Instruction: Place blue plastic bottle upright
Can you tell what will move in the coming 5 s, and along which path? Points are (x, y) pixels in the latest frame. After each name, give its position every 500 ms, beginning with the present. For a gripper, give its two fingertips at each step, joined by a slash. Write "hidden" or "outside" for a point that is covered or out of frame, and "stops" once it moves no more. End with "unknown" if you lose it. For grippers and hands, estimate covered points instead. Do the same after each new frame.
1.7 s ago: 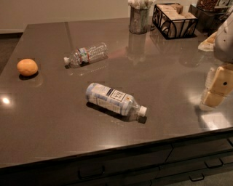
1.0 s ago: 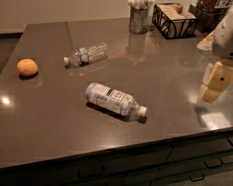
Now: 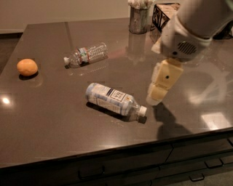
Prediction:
blue-labelled plastic bottle: (114, 100) (114, 100) (114, 100) (114, 100) (114, 100) (114, 101) (113, 102) (114, 94) (117, 78) (118, 66) (115, 60)
robot gripper: (152, 103)/(153, 50) (137, 109)/(142, 59) (123, 114)/(131, 69) (112, 119)/(122, 78) (111, 120)/(119, 84) (111, 118)/(117, 89) (112, 113)/(116, 96) (116, 104)/(118, 87) (122, 89)/(120, 72) (125, 76)/(119, 59) (125, 70)/(116, 53)

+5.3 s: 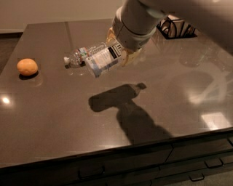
blue-labelled plastic bottle: (113, 56) (114, 54) (112, 49) (109, 44) (103, 42) (100, 39) (99, 36) (99, 34) (102, 34) (106, 36) (112, 38)
robot gripper: (124, 65)/(114, 48) (125, 64)/(114, 47) (123, 58)/(110, 41) (120, 52)/(103, 36) (113, 49)/(93, 33) (110, 44)/(90, 34) (106, 33)/(87, 35) (103, 28)/(87, 33) (105, 29)/(89, 36) (109, 30)/(93, 39) (114, 34)/(100, 44)

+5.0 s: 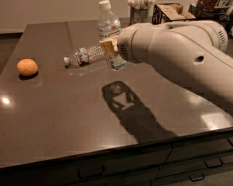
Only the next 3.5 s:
blue-labelled plastic bottle: (112, 38) (115, 42) (119, 46) (122, 52) (125, 56) (125, 59) (124, 61) (122, 62)
robot gripper: (114, 34)/(100, 44) (119, 38)/(104, 49) (123, 42)/(108, 54) (127, 47)/(112, 59) (130, 50)/(115, 62) (130, 53)/(116, 64) (130, 55)/(115, 66) (128, 55)/(111, 69)

